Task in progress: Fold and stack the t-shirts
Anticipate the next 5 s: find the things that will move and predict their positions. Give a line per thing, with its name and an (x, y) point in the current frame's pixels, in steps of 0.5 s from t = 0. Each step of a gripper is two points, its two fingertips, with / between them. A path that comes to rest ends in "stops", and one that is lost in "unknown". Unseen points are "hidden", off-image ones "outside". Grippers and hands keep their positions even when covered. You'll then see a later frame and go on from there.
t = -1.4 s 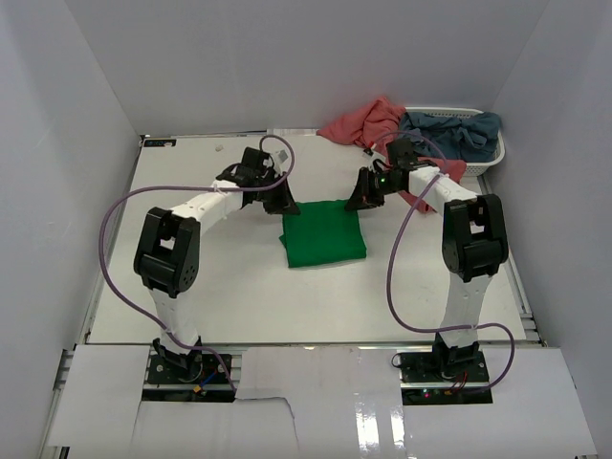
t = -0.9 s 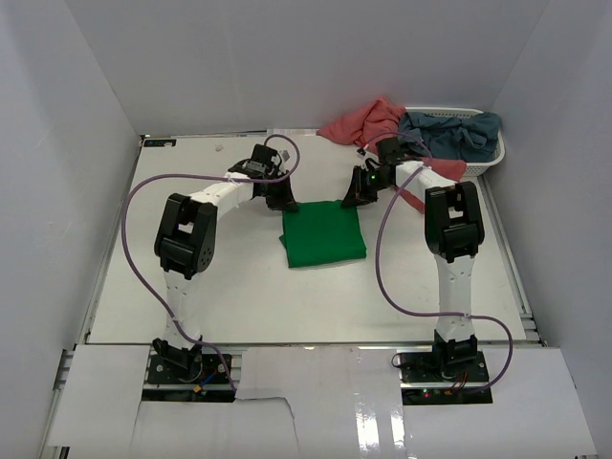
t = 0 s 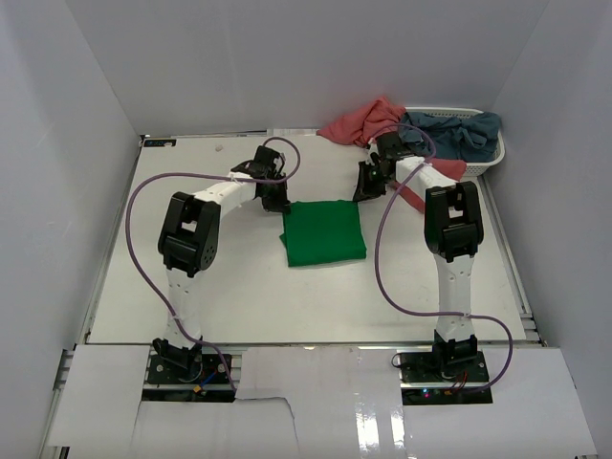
folded green t-shirt: (323, 233) (323, 232) (322, 231) (322, 231) (322, 231) (322, 231) (322, 230) (286, 207) (231, 178) (198, 165) (177, 159)
robot's left gripper: (288, 211)/(288, 211) (272, 173)/(291, 170) (264, 231)/(284, 227) (275, 228)/(292, 222) (272, 229)/(287, 222) (282, 233)/(295, 225) (286, 232)/(287, 231) (264, 208)/(264, 208) (192, 183)/(192, 183) (166, 168)/(166, 168) (133, 164)/(145, 160)
robot's right gripper: (355, 199)/(356, 200) (353, 159)/(362, 159) (358, 188)/(367, 188) (358, 189)/(367, 189) (357, 189)/(366, 190) (357, 189)/(365, 190) (356, 189)/(365, 190) (356, 191)/(365, 192) (356, 191)/(365, 191) (347, 196)/(356, 197) (348, 220)/(357, 221)

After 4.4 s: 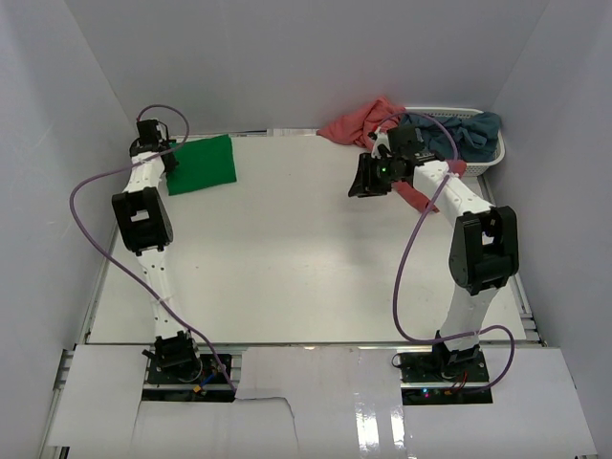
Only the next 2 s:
folded green t-shirt: (200, 165) (177, 159) stops
robot's left gripper: (169, 169)/(169, 169) (141, 163)/(143, 162) (114, 123)/(142, 114) (156, 128)/(186, 121) (159, 177)/(191, 167)
robot's right gripper: (349, 194)/(357, 195) (348, 219)/(356, 220) (345, 220)/(354, 221) (344, 211)/(354, 212) (340, 201)/(361, 198)

